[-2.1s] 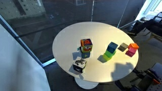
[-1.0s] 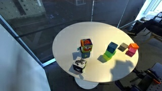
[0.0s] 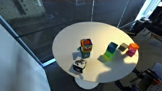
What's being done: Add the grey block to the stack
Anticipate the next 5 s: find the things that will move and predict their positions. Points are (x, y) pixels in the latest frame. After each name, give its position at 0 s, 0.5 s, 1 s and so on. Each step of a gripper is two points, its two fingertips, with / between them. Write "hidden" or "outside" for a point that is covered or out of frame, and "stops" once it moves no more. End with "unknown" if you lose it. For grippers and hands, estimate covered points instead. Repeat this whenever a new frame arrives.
gripper: (157, 24)/(148, 27) (148, 29)/(141, 32) (144, 30)/(137, 33) (144, 29)/(137, 32) (144, 30)/(137, 33) (139, 34)/(132, 37) (135, 38)/(128, 42) (132, 42)/(126, 46) (129, 43)/(123, 47) (128, 43)/(122, 47) (126, 44)/(122, 47)

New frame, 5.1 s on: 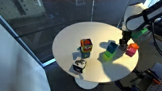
grey block: (123, 47) (123, 45) (124, 43) (124, 39) (122, 38) (119, 37) (117, 37) (117, 38) (118, 41) (118, 42) (117, 42)
gripper: (126, 44)/(122, 47) (125, 43)/(121, 45) (126, 41)/(122, 43) (127, 36)/(122, 39) (125, 34)/(120, 36) (122, 33)/(117, 36) (121, 33)/(116, 36) (121, 35)/(116, 38) (122, 37)/(117, 40) (121, 38)/(116, 41) (121, 38)/(116, 42)

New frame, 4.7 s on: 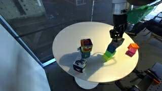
gripper: (121, 38)/(116, 41) (120, 38)/(116, 42) (120, 39)/(115, 42) (122, 36)/(113, 42) (122, 35)/(113, 41) (123, 31)/(115, 37) (132, 28)/(123, 33) (148, 26)/(138, 32) outside/(155, 28) outside outside/(160, 19)

